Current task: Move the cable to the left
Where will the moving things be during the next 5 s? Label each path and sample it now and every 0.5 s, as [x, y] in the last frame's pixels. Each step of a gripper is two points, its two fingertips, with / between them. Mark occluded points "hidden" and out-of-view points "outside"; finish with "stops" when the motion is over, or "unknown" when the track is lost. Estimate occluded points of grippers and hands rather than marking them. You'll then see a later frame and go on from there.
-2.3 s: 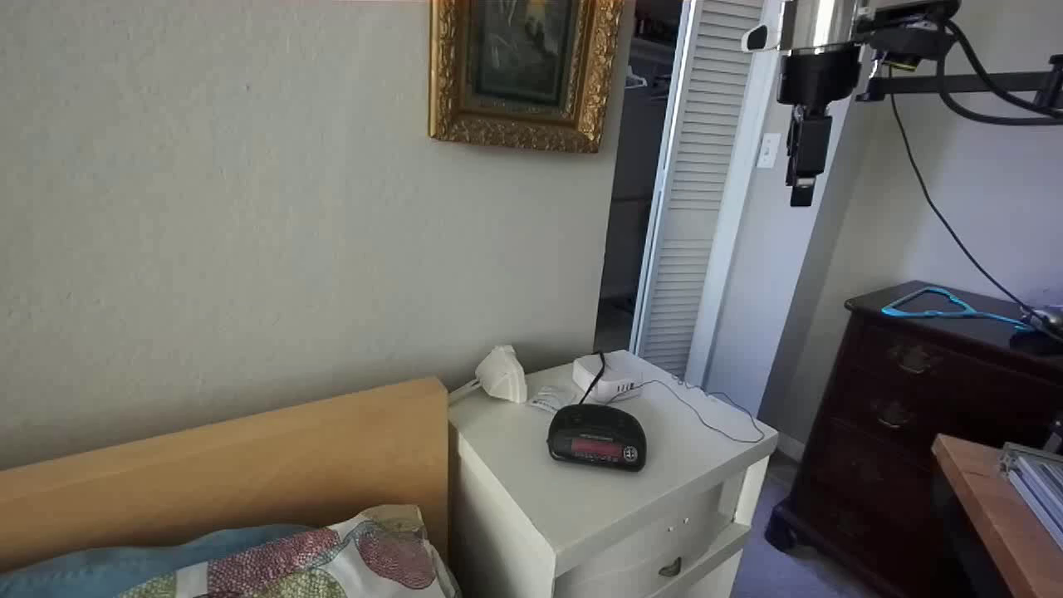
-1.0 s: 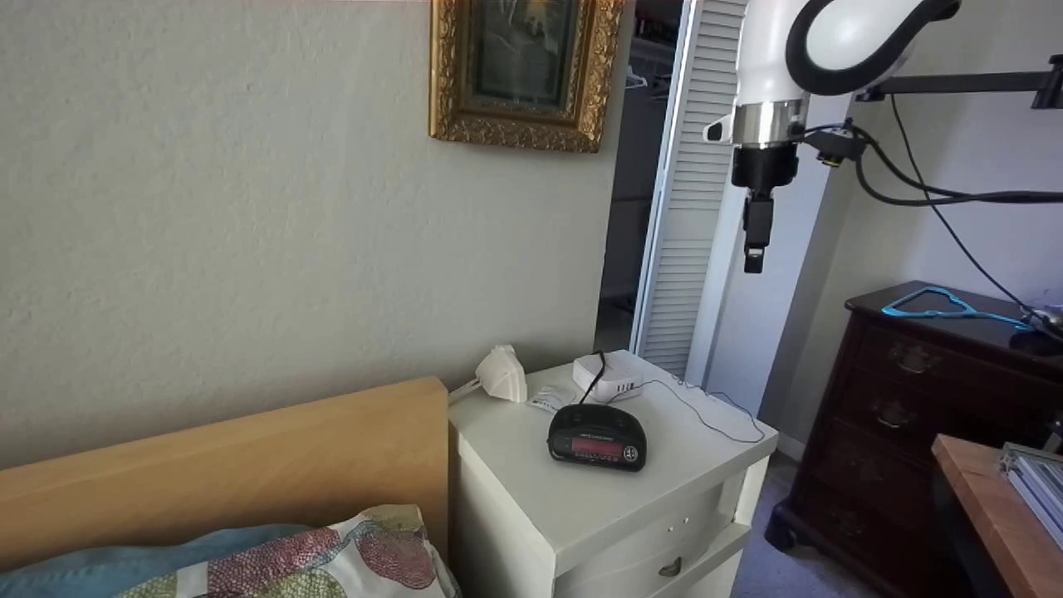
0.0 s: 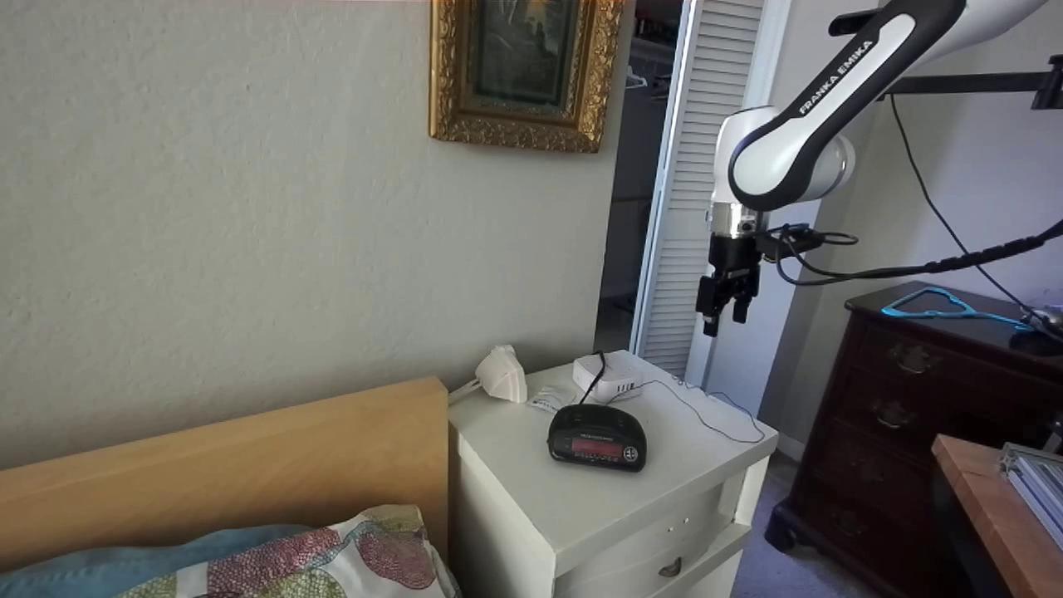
thin black cable: [696, 412] [696, 412] [696, 412] [696, 412] [696, 412] [693, 414] [692, 414] [695, 403] [682, 392] [665, 381] [648, 370]
gripper: [738, 321]/[712, 334] [736, 327]/[708, 340] [717, 352]/[688, 365] [699, 374]/[676, 386] [681, 384]/[672, 388] [676, 386]/[675, 386] [681, 372]/[681, 372] [692, 339]/[691, 339] [690, 314]/[690, 314] [653, 300]/[653, 301] [610, 293]/[610, 294]

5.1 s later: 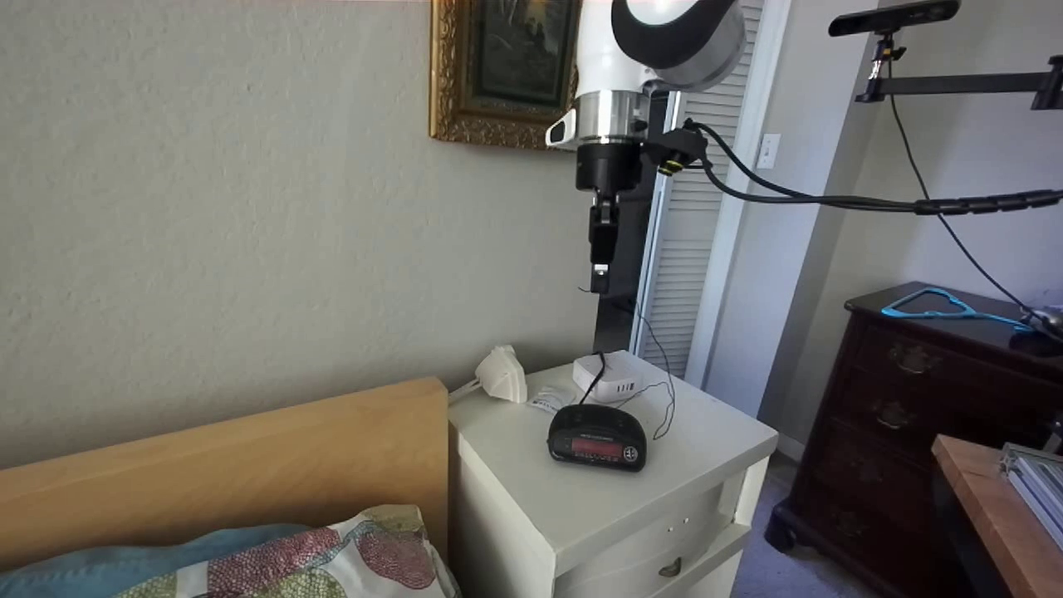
thin black cable: [646, 369] [586, 362] [580, 363] [544, 375] [527, 422] [513, 453] [532, 454] [551, 450] stops
gripper: [602, 292]/[602, 293] [538, 287]/[538, 288] [536, 287]/[535, 287] [488, 303]/[488, 304] [448, 351]/[448, 351] [435, 377]/[435, 378] [407, 337]/[404, 347] [440, 246]/[421, 254] [498, 165]/[465, 158] [531, 93]/[500, 71] [594, 47]/[579, 22]

